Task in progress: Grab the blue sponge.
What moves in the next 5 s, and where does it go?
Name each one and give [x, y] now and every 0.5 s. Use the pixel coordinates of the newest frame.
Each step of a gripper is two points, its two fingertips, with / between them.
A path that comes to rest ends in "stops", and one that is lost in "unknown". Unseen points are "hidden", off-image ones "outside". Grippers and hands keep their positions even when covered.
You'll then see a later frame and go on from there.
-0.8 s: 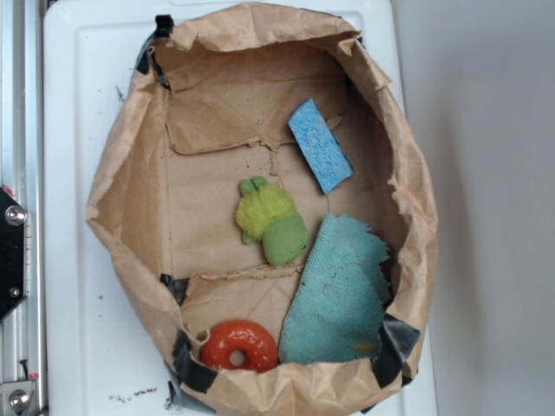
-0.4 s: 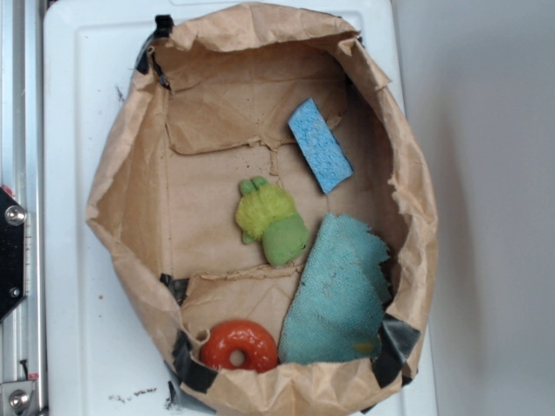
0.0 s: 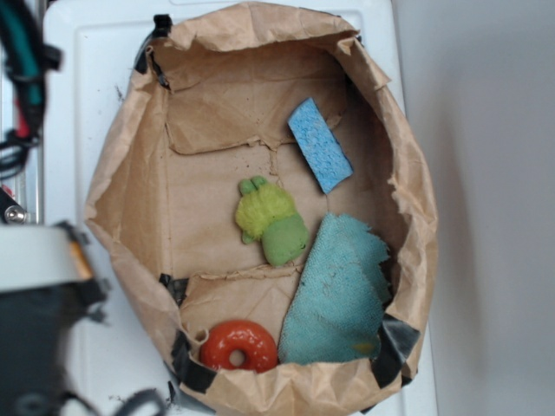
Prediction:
black robot gripper: outside outside outside [279, 196]/[333, 239] [285, 180]/[341, 218] [292, 161]/[351, 192] [292, 154]/[356, 179] [284, 156]/[353, 168] [287, 153]/[351, 153] [299, 150]/[351, 148] [308, 151]/[352, 150]

